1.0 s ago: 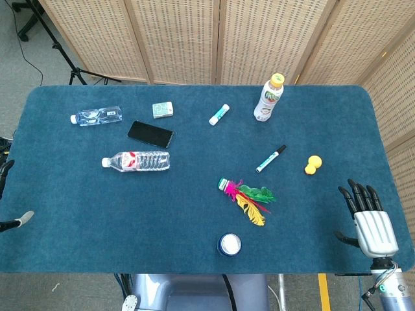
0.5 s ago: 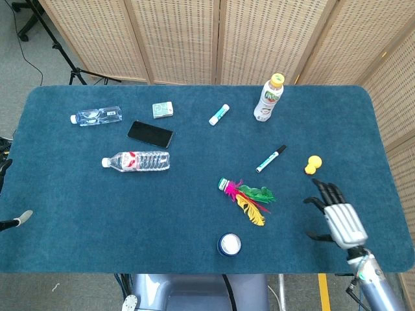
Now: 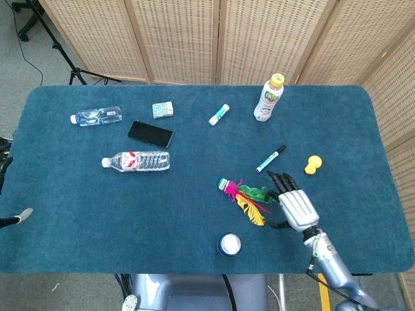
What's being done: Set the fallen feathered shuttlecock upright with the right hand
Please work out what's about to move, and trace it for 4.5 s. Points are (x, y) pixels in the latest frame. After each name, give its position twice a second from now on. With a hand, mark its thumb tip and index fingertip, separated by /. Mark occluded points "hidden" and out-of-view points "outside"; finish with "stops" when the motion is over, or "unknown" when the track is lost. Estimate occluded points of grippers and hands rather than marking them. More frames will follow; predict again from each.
colorful feathered shuttlecock: (246, 198) (246, 198) (245, 200) (245, 200) (254, 196) (254, 191) (245, 189) (241, 188) stops
left robot hand: (32, 209)/(12, 158) (31, 209)/(12, 158) (31, 210)/(12, 158) (32, 210)/(13, 159) (34, 211)/(16, 159) (36, 211)/(18, 160) (35, 211)/(17, 159) (34, 211)/(16, 159) (34, 214)/(16, 163) (34, 218)/(17, 168)
right robot hand: (267, 223)/(265, 200) (261, 214)/(258, 200) (261, 213)/(262, 204) (265, 210)/(265, 203) (270, 200)/(268, 191) (262, 196)/(258, 186) (247, 197)/(241, 189) (245, 195)/(228, 167) (283, 194)/(275, 154) (324, 198)/(331, 148)

